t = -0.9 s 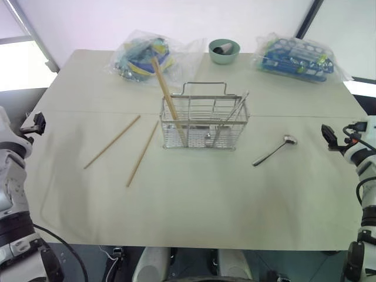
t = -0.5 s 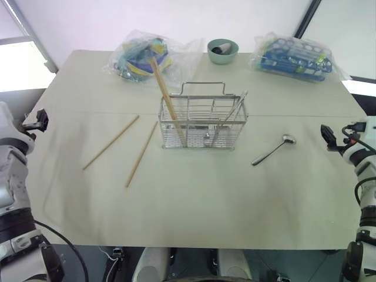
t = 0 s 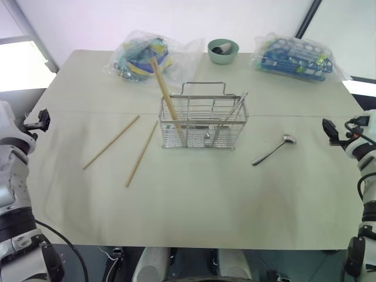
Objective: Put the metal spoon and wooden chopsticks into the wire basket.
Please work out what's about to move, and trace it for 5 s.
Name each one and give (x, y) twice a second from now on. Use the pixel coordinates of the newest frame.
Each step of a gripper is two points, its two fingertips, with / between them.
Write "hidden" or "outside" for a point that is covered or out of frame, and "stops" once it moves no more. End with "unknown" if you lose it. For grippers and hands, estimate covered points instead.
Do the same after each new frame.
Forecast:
metal spoon: (275, 149) (270, 147) (267, 145) (266, 145) (261, 147) (250, 151) (234, 112) (220, 103) (214, 119) (214, 119) (218, 119)
wooden chopstick: (112, 142) (106, 145) (103, 146) hidden hidden (104, 146) (105, 145) (106, 145) (106, 145) (107, 144) (110, 143)
wooden chopstick: (142, 154) (137, 156) (135, 157) (134, 157) (133, 158) (135, 157) (136, 156) (136, 156) (136, 156) (137, 155) (141, 154)
left gripper: (41, 112)/(47, 110) (86, 82)/(112, 93) (162, 135)/(171, 169) (172, 136)/(181, 171) (170, 127)/(181, 161) (163, 103)/(174, 136) (164, 95)/(177, 127) (157, 77)/(173, 109) (101, 70)/(126, 88) (99, 110)/(120, 116) (115, 124)/(130, 128)
right gripper: (330, 121)/(323, 119) (336, 70)/(310, 90) (277, 113)/(285, 138) (265, 129)/(278, 146) (264, 142)/(267, 145) (250, 149)/(249, 154) (235, 109)/(234, 117) (229, 74)/(226, 87) (245, 68)/(249, 89) (245, 93)/(252, 119) (242, 105)/(248, 133)

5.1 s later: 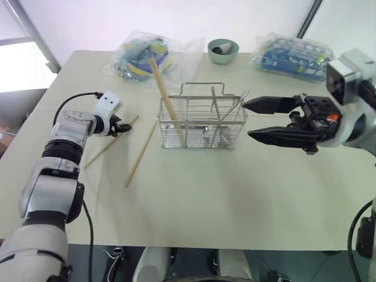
wooden chopstick: (112, 142) (102, 140) (126, 22) (162, 59) (181, 89) (183, 89) (182, 90) (182, 90) (183, 89) (182, 90) (180, 90)
wooden chopstick: (142, 154) (138, 155) (145, 152) (143, 152) (143, 152) (144, 152) (143, 152) (133, 125) (107, 55) (149, 49) (179, 77)
left gripper: (116, 122)/(132, 127) (116, 121)/(120, 123) outside outside (163, 0)/(194, 0) (134, 92)/(153, 97) (147, 126)/(159, 129) (152, 128)/(156, 129) outside outside (169, 6)/(188, 4)
right gripper: (242, 105)/(247, 133) (246, 102)/(249, 127) (250, 89)/(251, 112) (254, 85)/(255, 105) (260, 79)/(260, 99) (256, 87)/(255, 105) (254, 91)/(253, 110) (254, 93)/(252, 112) (257, 88)/(256, 106) (257, 89)/(256, 106) (260, 89)/(257, 106)

